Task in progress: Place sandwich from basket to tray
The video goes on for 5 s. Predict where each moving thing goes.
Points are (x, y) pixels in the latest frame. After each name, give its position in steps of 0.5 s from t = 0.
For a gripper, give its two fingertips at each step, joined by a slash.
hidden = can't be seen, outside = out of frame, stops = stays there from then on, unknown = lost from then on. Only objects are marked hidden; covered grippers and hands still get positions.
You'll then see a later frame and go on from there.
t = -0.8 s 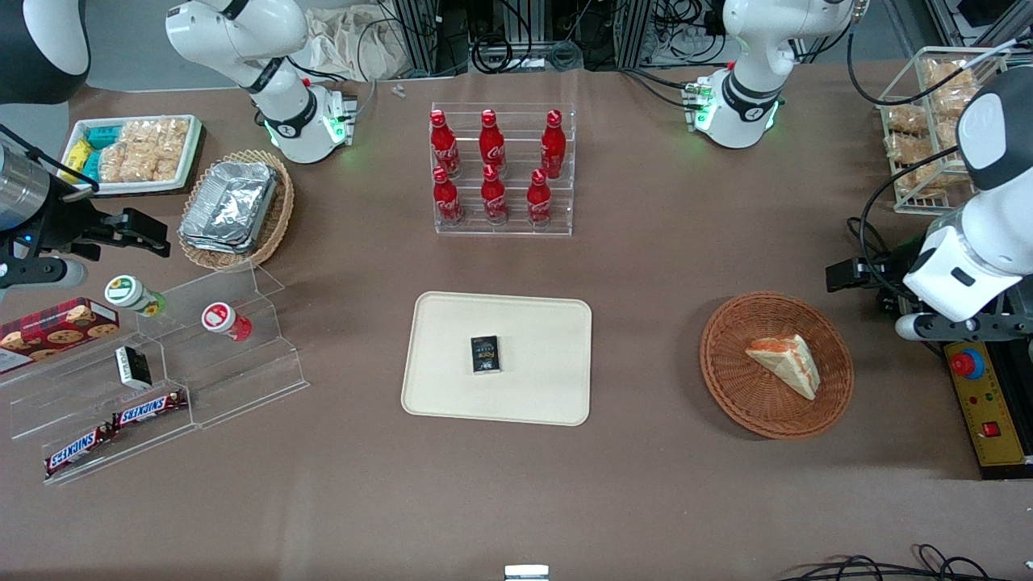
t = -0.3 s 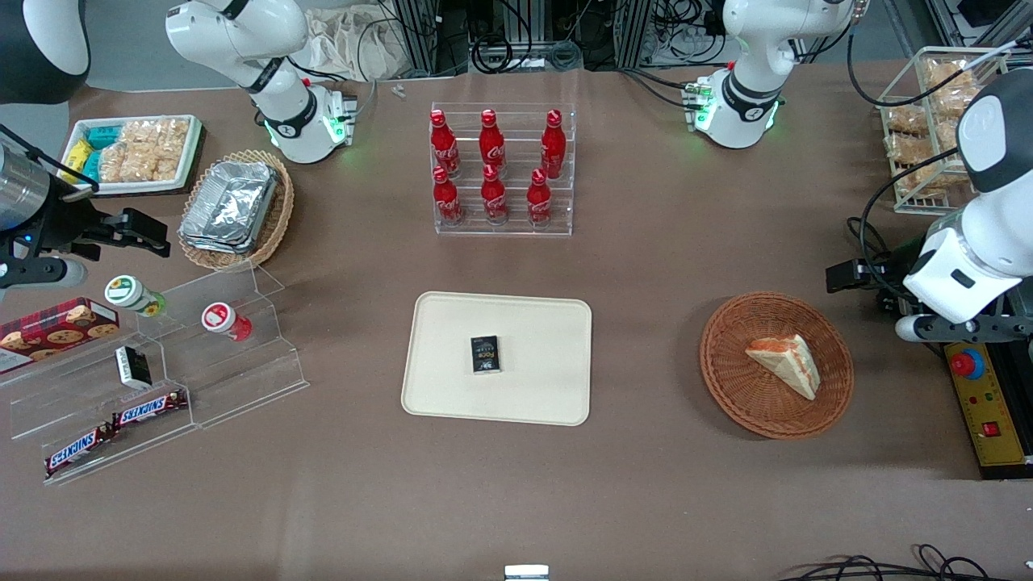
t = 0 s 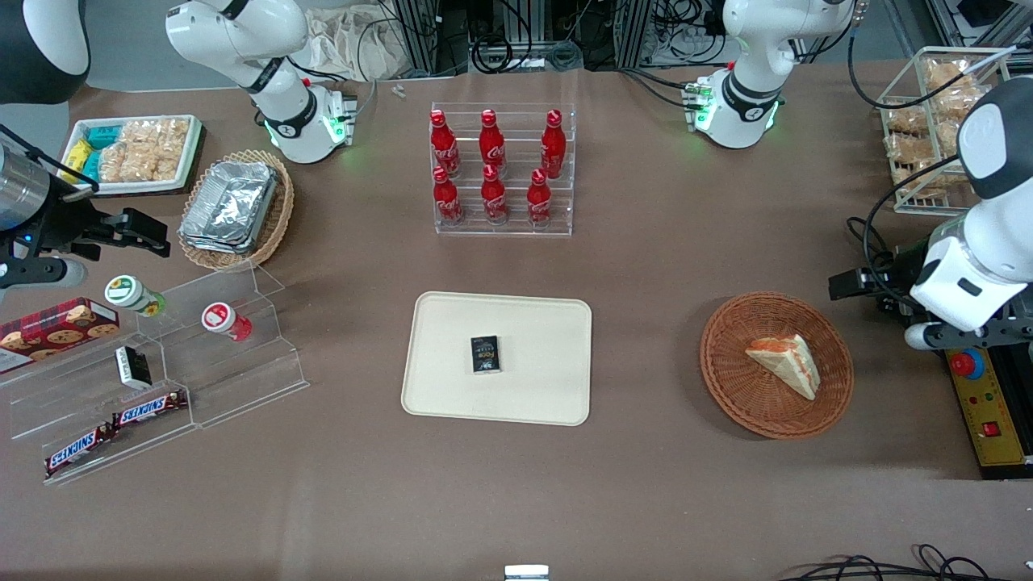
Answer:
triangular sandwich: (786, 363) (786, 363) (786, 363) (786, 363) (786, 363) (791, 363) (795, 363) (767, 352) (712, 331) hidden hidden
gripper: (833, 307)/(892, 302) (820, 362)/(860, 333) (797, 383)/(821, 345) (812, 377)/(833, 337) (801, 381)/(815, 340) (793, 376)/(807, 336) (795, 369)/(801, 354) (793, 357)/(799, 349) (693, 325)/(705, 323) (592, 348)/(602, 349) (567, 364)/(575, 365)

